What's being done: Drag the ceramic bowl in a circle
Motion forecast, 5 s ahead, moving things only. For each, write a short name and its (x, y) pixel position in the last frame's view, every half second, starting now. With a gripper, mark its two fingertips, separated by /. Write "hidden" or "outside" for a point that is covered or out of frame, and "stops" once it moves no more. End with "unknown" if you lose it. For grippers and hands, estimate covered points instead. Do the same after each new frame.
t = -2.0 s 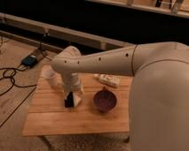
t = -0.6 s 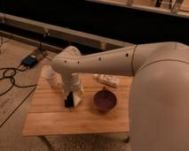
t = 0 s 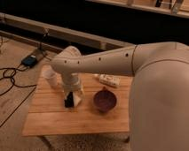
purple ceramic bowl: (105, 101) (105, 101) (105, 101) (105, 101) (105, 101) (105, 101) (106, 101) (108, 102) (114, 101) (113, 96) (105, 93)
robot's right gripper: (66, 99)/(85, 98) (66, 99)/(85, 98) (66, 99)/(85, 98) (69, 100)/(88, 99) (81, 103)/(98, 103) (87, 103)/(104, 102) (90, 105)/(102, 104) (96, 105)/(98, 105) (103, 103)/(104, 103) (103, 97)/(104, 97) (95, 96)/(96, 96)

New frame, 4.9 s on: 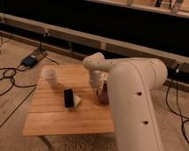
purple ceramic bowl: (107, 93) (101, 97) (99, 104) (107, 110) (121, 110) (122, 103) (115, 97) (104, 95) (99, 102) (100, 109) (109, 114)
robot's right gripper: (97, 96)/(98, 96) (87, 98)/(88, 98) (86, 106)/(87, 105) (94, 112)/(96, 112) (109, 110)/(111, 110) (113, 104)/(115, 104) (105, 98)/(107, 98) (93, 96)/(94, 96) (84, 103)/(86, 103) (88, 115)/(89, 115) (98, 117)/(99, 117)

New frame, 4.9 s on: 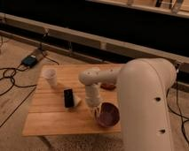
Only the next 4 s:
purple ceramic bowl: (107, 115) (113, 110) (119, 106) (112, 101) (101, 96) (100, 98) (102, 102) (101, 103) (99, 104)
robot's right gripper: (95, 118)/(96, 118) (107, 112)/(108, 112) (110, 105)/(112, 105) (102, 99)/(103, 99) (91, 98)/(92, 98) (90, 105)/(91, 105) (86, 105)/(97, 104) (82, 106)/(101, 103) (82, 106)/(101, 104)

